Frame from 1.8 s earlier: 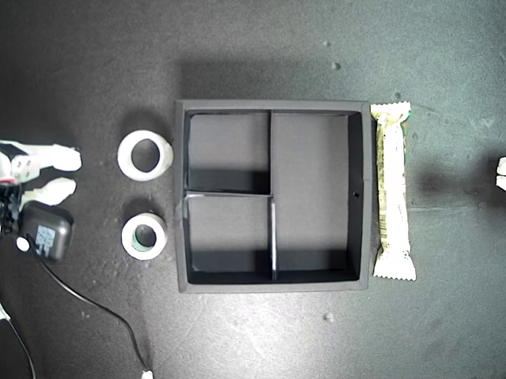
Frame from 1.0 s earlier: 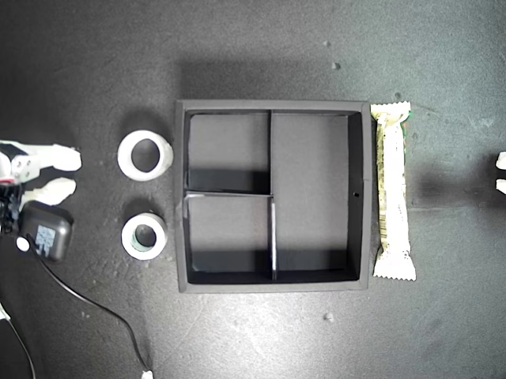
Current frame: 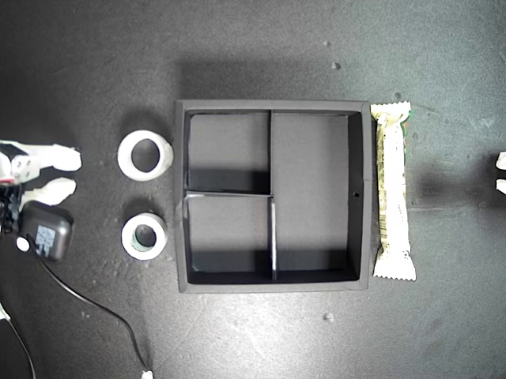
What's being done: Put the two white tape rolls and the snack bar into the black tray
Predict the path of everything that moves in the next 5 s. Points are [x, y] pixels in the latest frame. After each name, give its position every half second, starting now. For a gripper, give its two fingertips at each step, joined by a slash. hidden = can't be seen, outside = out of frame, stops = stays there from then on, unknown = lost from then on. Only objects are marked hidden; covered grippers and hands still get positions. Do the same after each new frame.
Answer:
large white tape roll: [145, 156] [145, 156] [145, 156] [145, 156] [145, 156] [145, 156] [145, 156] [145, 156] [145, 154] [127, 144] [160, 148]
yellow wrapped snack bar: [393, 191] [393, 191] [393, 191] [393, 191] [393, 191] [393, 191] [393, 191] [393, 191] [393, 191] [393, 191] [400, 209]
left gripper: [80, 162]/[74, 185] [80, 162]/[74, 185] [80, 162]/[74, 185] [80, 162]/[74, 185] [78, 161]/[74, 185] [86, 177]/[85, 196] [113, 185]/[108, 210] [148, 164]/[127, 205] [151, 151]/[125, 193] [127, 147]/[120, 173] [165, 153]/[160, 176]
right gripper: [496, 163]/[496, 185] [496, 163]/[496, 185] [496, 163]/[496, 185] [496, 163]/[496, 185] [497, 169]/[496, 183] [487, 156]/[484, 165] [478, 141]/[475, 149] [470, 185]/[470, 193] [455, 221]/[459, 227] [400, 210]/[430, 219] [387, 217]/[422, 226]

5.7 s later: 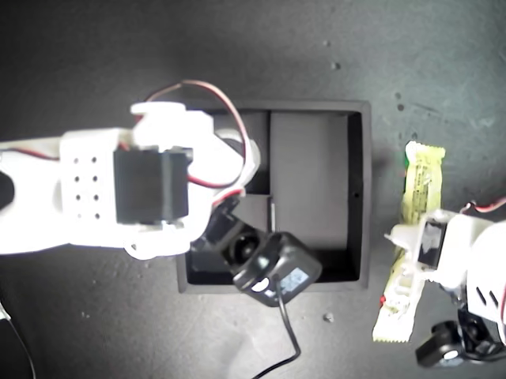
large white tape roll: [227, 159] [227, 143] [222, 148] [219, 147] stops
small white tape roll: [145, 236] [145, 236] [145, 236] [145, 236] [145, 236] [145, 236] [145, 236] [137, 234] [130, 241] [228, 240] [240, 243]
yellow wrapped snack bar: [412, 242] [340, 268] [333, 236] [329, 215] [328, 207] stops
left gripper: [240, 164]/[230, 187] [255, 144]/[243, 165] [249, 144]/[250, 174] [176, 223]/[161, 262] [149, 247]/[129, 288] [150, 241]/[131, 281] [153, 240]/[134, 278] [144, 236]/[137, 261] [136, 241]/[130, 267] [237, 244]/[236, 268] [262, 221]/[260, 268]
right gripper: [386, 235]/[419, 243] [311, 265]/[347, 267] [303, 231]/[345, 237] [424, 164]/[455, 187] outside outside outside outside outside [487, 191]/[486, 206] [487, 194]/[486, 209]

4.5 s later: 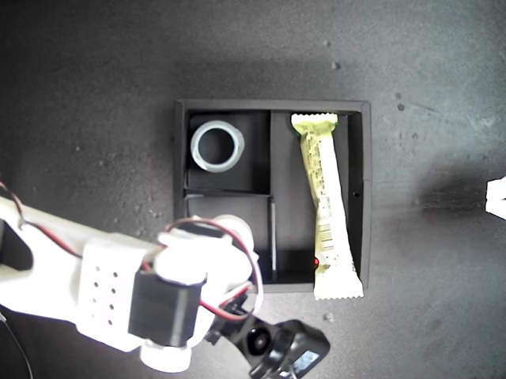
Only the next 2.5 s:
small white tape roll: [228, 240] [240, 243] [243, 239] stops
left gripper: [237, 244]/[236, 268] [262, 221]/[260, 268] [120, 213]/[102, 252] [68, 196]/[65, 210] [74, 186]/[73, 201] [76, 187]/[74, 201]
right gripper: [487, 191]/[486, 206] [487, 194]/[486, 209] [479, 184]/[479, 197] [489, 171]/[489, 182] [498, 176]/[497, 186] [498, 177]/[497, 187]

